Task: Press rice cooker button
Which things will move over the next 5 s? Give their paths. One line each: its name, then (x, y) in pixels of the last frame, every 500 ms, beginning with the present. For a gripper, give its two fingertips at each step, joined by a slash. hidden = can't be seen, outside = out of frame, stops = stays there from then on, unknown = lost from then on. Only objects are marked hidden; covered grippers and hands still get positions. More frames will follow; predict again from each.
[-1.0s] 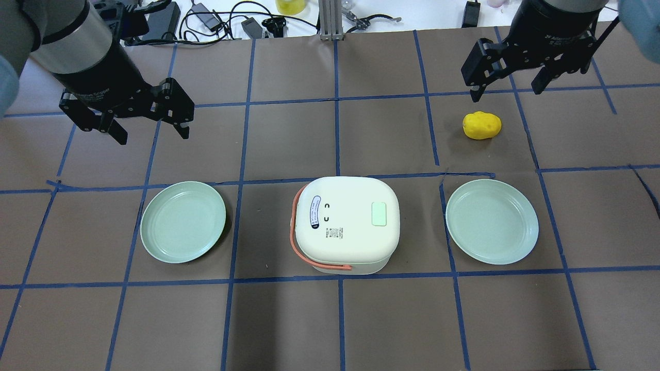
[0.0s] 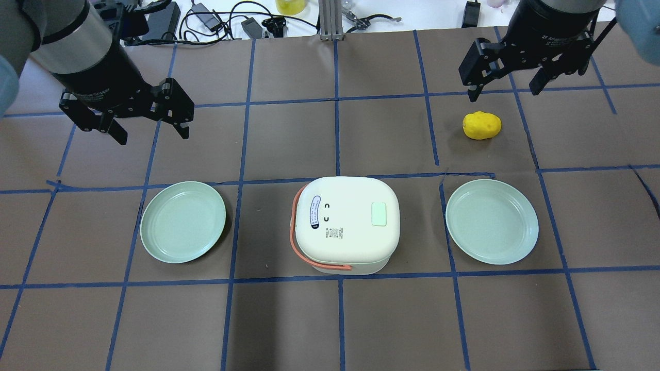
white rice cooker lid: (348, 220) (348, 220) (348, 220) (348, 220) (348, 220) (348, 218) (349, 216) (349, 215) (314, 204) (298, 199) (298, 199)
robot's right gripper: (473, 97)/(531, 91) (473, 98)/(531, 92) (469, 114)/(506, 111) (437, 161)/(438, 161) (402, 195)/(402, 195) (385, 205)/(385, 205) (379, 209)/(380, 209) (383, 187)/(402, 185) (414, 126)/(467, 122) (478, 86)/(536, 80) (486, 81)/(545, 75)

